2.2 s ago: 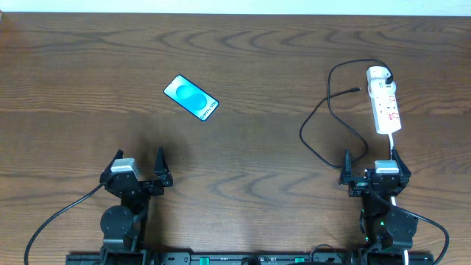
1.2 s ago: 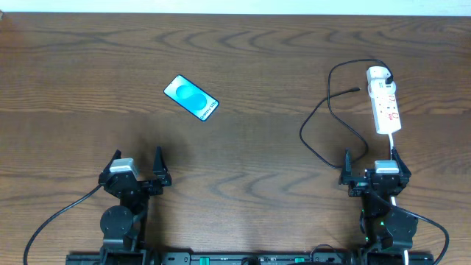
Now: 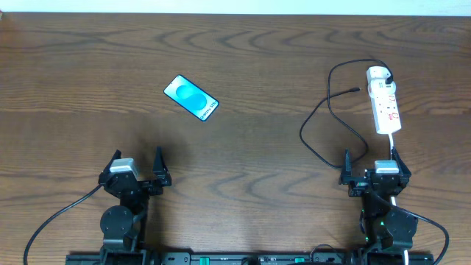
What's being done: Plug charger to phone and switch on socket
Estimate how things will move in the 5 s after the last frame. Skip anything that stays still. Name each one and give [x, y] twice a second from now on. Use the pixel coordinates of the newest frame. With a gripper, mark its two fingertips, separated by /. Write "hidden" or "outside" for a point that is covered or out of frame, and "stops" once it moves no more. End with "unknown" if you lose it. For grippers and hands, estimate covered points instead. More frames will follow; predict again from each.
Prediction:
robot's left gripper: [121, 153]/[158, 149] [121, 153]/[158, 149] [111, 146]/[151, 142] [109, 122]/[151, 116] [139, 108]/[176, 103] [143, 110]/[175, 93] [156, 74]/[186, 53] [169, 89]/[192, 66] [173, 100]/[194, 78] [176, 104]/[197, 83] [179, 105]/[200, 85]

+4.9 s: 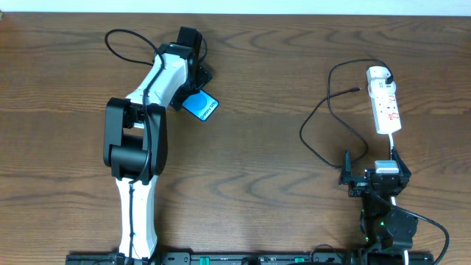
blue-screen smartphone: [191, 98] [191, 99] [191, 102] [192, 107] [194, 115] [206, 119] [218, 124] [229, 122] [240, 115] [251, 108] [251, 108]
robot's left gripper: [179, 105]/[200, 84] [179, 107]/[199, 89] [182, 108]/[199, 95] [182, 111]/[201, 98] [182, 119]/[201, 107] [182, 124]/[202, 113] [206, 128]/[226, 116] [231, 124]/[247, 107] [245, 115]/[255, 93] stops

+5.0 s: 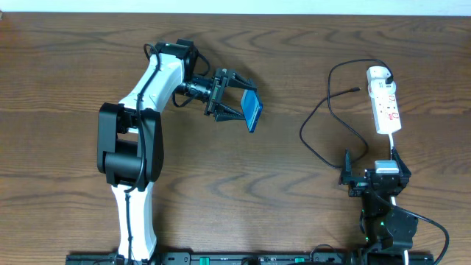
robot's right gripper: [348, 151]/[391, 149] [348, 151]/[391, 149] [348, 151]/[391, 149] [340, 151]/[381, 148] [341, 147]/[359, 150] [335, 142]/[358, 144] [320, 107]/[347, 109] [305, 107]/[329, 108] [266, 107]/[302, 109] [244, 109]/[274, 112] [255, 111]/[263, 113]

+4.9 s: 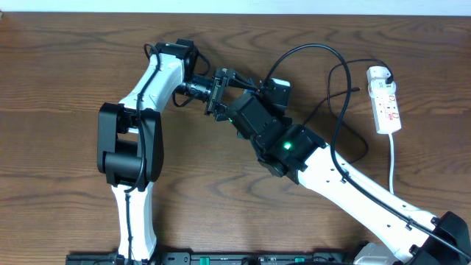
blue-screen smartphone: [251, 108] hidden hidden [317, 109] [272, 101] [253, 106] [241, 112] [232, 114] [228, 115] stops
robot's left gripper: [247, 114]/[255, 90] [247, 116]/[257, 88] [220, 102]/[227, 68] [155, 106]/[178, 84] [157, 137]/[181, 126] [191, 135]/[198, 111] [216, 120]/[220, 97] [220, 118]/[223, 100] [219, 114]/[221, 101] [225, 114]/[226, 106] [225, 111]/[225, 109]
robot's right gripper: [254, 111]/[266, 113] [255, 113]/[255, 113] [306, 114]/[306, 114] [322, 111]/[322, 111] [282, 110]/[282, 110] [274, 112]/[274, 112] [255, 120]/[255, 120] [247, 121]/[247, 121] [240, 124]/[240, 124] stops

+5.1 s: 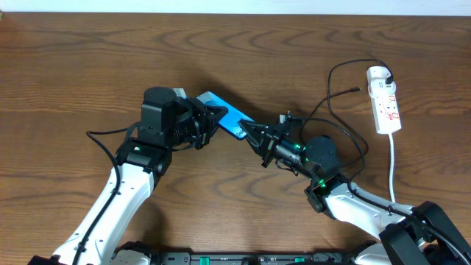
blue-screen smartphone: [225, 116] [224, 115] [222, 114] [226, 114] [236, 116] [245, 117] [246, 118] [245, 117] stops
robot's left gripper: [225, 110]/[225, 109] [224, 111]/[225, 109] [224, 110]/[224, 109] [219, 110]/[220, 108] [231, 105]/[231, 103] [245, 113]/[245, 112] [245, 113]/[245, 112] [244, 112]/[245, 111] stops
robot's right gripper: [240, 124]/[240, 124] [241, 121]/[239, 127] [246, 115]/[247, 122] [275, 108]/[286, 116] [319, 88]/[345, 105] [342, 93]/[359, 107] [342, 85]/[357, 98] [346, 75]/[362, 91] [338, 79]/[354, 94] [333, 79]/[348, 95] [331, 87]/[355, 109]

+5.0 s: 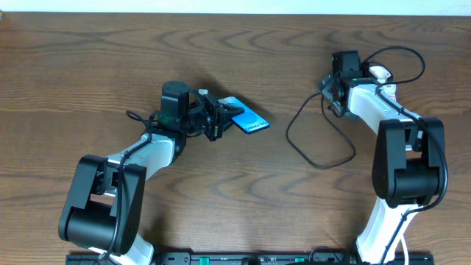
blue-screen smartphone: [244, 115] [244, 115] [244, 115] [244, 116] [244, 116] [244, 116] [244, 116] [244, 117] [243, 116] [233, 111] [224, 105]
black charger cable: [330, 113] [330, 116] [330, 116] [330, 116] [328, 117] [326, 117] [325, 119] [324, 122] [323, 126] [326, 128] [329, 131]
robot's right gripper: [331, 87]/[355, 109] [346, 77]/[372, 103] [313, 74]/[331, 87] [304, 95]/[319, 107] [307, 102]/[320, 112] [303, 96]/[316, 107] [308, 93]/[308, 93] [281, 128]/[287, 128] [281, 119]/[296, 122] [287, 112]/[292, 114] [281, 118]/[281, 118]

